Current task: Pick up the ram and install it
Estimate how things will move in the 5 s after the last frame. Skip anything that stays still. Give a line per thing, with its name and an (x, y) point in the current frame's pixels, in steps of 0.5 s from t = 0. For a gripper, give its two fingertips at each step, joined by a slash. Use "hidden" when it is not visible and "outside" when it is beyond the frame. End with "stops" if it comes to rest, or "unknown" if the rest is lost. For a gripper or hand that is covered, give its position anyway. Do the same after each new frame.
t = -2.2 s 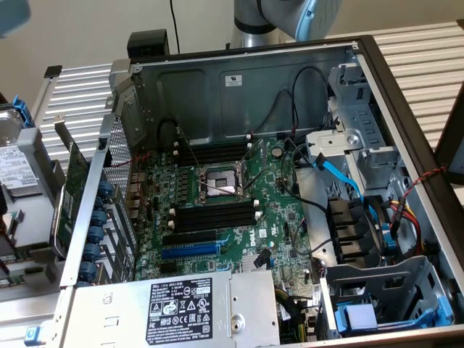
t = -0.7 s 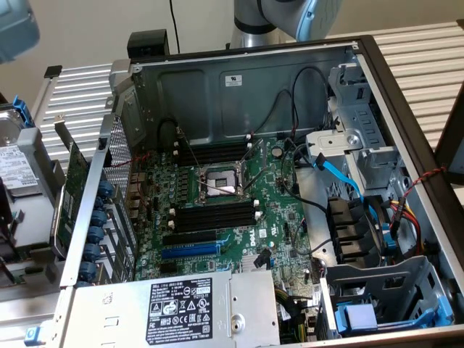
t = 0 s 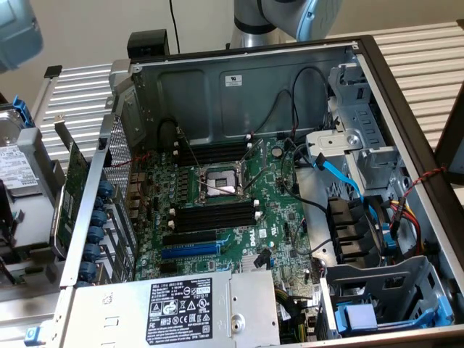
green RAM stick: (14, 273) (14, 273) (14, 271) (12, 265) (10, 254) (7, 242) (5, 228) (4, 212) (2, 196) (2, 190) (3, 176)
black two-finger gripper: (19, 284)/(22, 264) (17, 279)/(19, 268) (13, 274)/(14, 269) (5, 268)/(7, 263) outside outside outside outside outside outside outside

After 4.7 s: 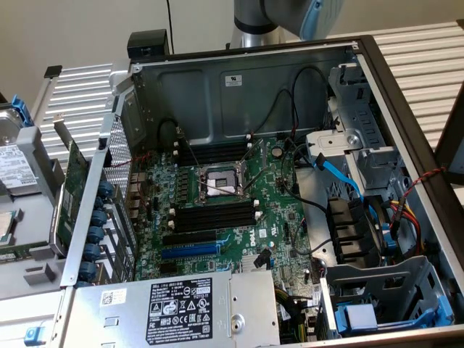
green RAM stick: (1, 187) (4, 168) (6, 149) (8, 131) (11, 122) (13, 115) (14, 114) (23, 112) (38, 110) (53, 108) (73, 105)
black two-finger gripper: outside outside outside outside outside outside (9, 114)/(12, 109) (21, 112)/(24, 108) (43, 109)/(45, 105) (64, 106)/(66, 102) (87, 103)/(89, 99)

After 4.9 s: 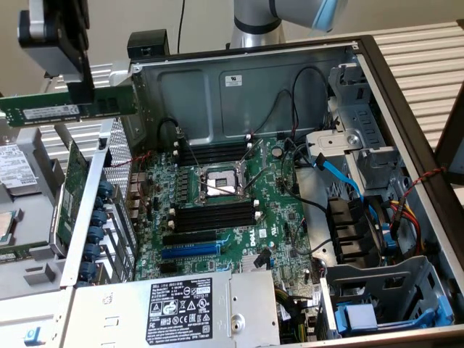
green RAM stick: (68, 106) (90, 104) (112, 101) (133, 99) (149, 92) (165, 86) (181, 80) (189, 72) (194, 63) (199, 56) (201, 55)
black two-finger gripper: (83, 104)/(85, 99) (105, 101)/(107, 97) (127, 99)/(129, 95) (150, 98)/(152, 94) (166, 91)/(167, 87) (182, 84)/(183, 80) (198, 77)/(199, 74) (206, 69)/(206, 66) (211, 61)/(212, 57) (216, 53)/(216, 50) (218, 52)/(218, 48)

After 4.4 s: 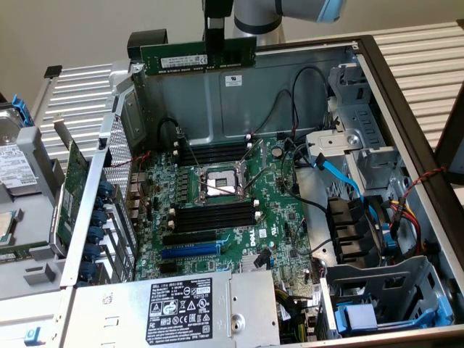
green RAM stick: (199, 57) (201, 55) (203, 54) (205, 52) (208, 51) (209, 57) (210, 65) (210, 73) (209, 79) (209, 85) (208, 91)
black two-finger gripper: (215, 54)/(216, 50) (217, 52)/(218, 48) (219, 50)/(220, 47) (221, 48)/(222, 45) (223, 47)/(224, 44) (224, 53)/(224, 50) (224, 62)/(225, 58) (224, 69)/(224, 66) (223, 76)/(223, 72) (222, 82)/(222, 78) (221, 88)/(221, 84)

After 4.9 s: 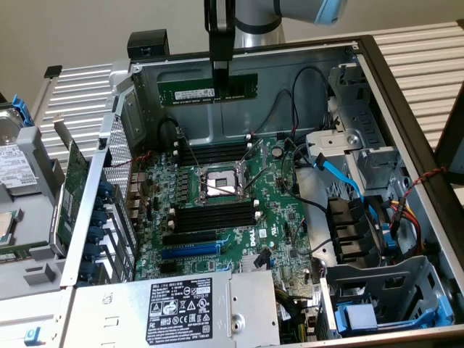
green RAM stick: (208, 90) (208, 95) (208, 100) (208, 105) (207, 111) (208, 117) (208, 123) (208, 129) (208, 133) (208, 137) (208, 143)
black two-finger gripper: (221, 87)/(221, 83) (221, 92)/(221, 89) (220, 97)/(220, 94) (220, 103)/(220, 99) (219, 108)/(219, 104) (219, 115)/(219, 111) (220, 121)/(220, 118) (220, 127)/(220, 123) (219, 130)/(219, 127) (219, 135)/(219, 131) (220, 141)/(220, 137)

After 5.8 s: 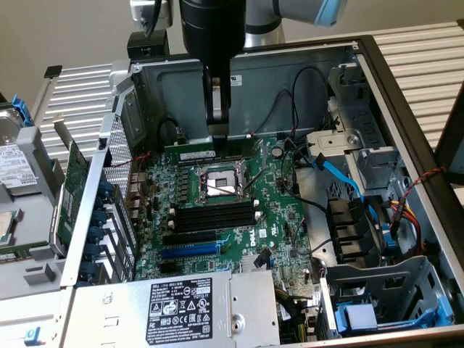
green RAM stick: (209, 153) (210, 159) (211, 165) (211, 170) (212, 175) (212, 180) (212, 183) (212, 185) (212, 188) (212, 190) (212, 192)
black two-finger gripper: (220, 150)/(220, 146) (221, 156)/(221, 153) (221, 162)/(221, 159) (221, 168)/(221, 164) (221, 173)/(221, 170) (222, 178)/(222, 174) (222, 182)/(222, 178) (222, 183)/(222, 180) (221, 186)/(221, 183) (221, 189)/(221, 186) (222, 191)/(222, 188)

